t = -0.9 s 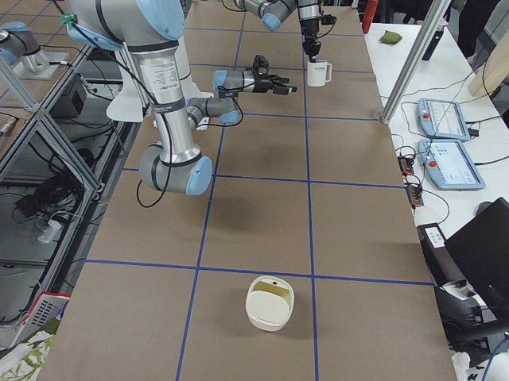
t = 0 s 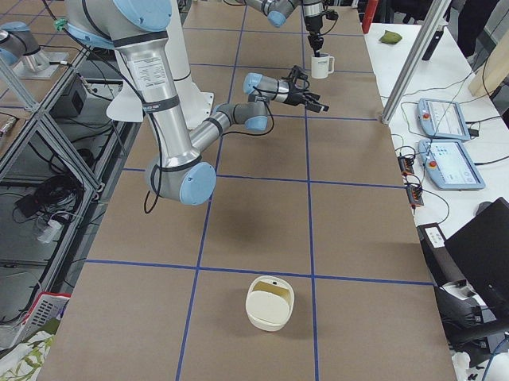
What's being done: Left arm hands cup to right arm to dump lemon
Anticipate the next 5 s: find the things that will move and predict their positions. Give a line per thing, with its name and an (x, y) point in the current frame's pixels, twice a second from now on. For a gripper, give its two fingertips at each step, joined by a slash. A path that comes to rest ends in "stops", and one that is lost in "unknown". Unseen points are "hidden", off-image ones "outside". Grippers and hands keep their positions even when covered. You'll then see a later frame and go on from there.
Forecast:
white mug: (321, 66) (307, 57) (296, 50) (293, 49) (289, 48) stops
robot's left gripper: (317, 58)/(317, 58) (306, 49)/(307, 50) (295, 42)/(295, 42) (290, 39)/(290, 39) (289, 39)/(288, 41) (292, 32)/(289, 39) (298, 11)/(295, 19) outside/(290, 2) outside stops
robot's right gripper: (324, 103)/(332, 113) (332, 128)/(341, 142) (334, 146)/(341, 165) (336, 164)/(345, 184) (340, 181)/(348, 204) (339, 187)/(347, 211) (335, 202)/(345, 226) (327, 210)/(338, 235) (317, 227)/(327, 252) (305, 242)/(314, 267) (303, 238)/(313, 263)

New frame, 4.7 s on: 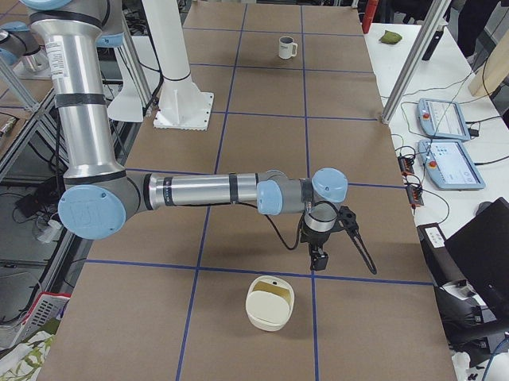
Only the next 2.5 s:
robot's right gripper: (303, 243)/(313, 268) (302, 231)/(310, 256) (297, 229)/(305, 254) (298, 228)/(306, 253) stops

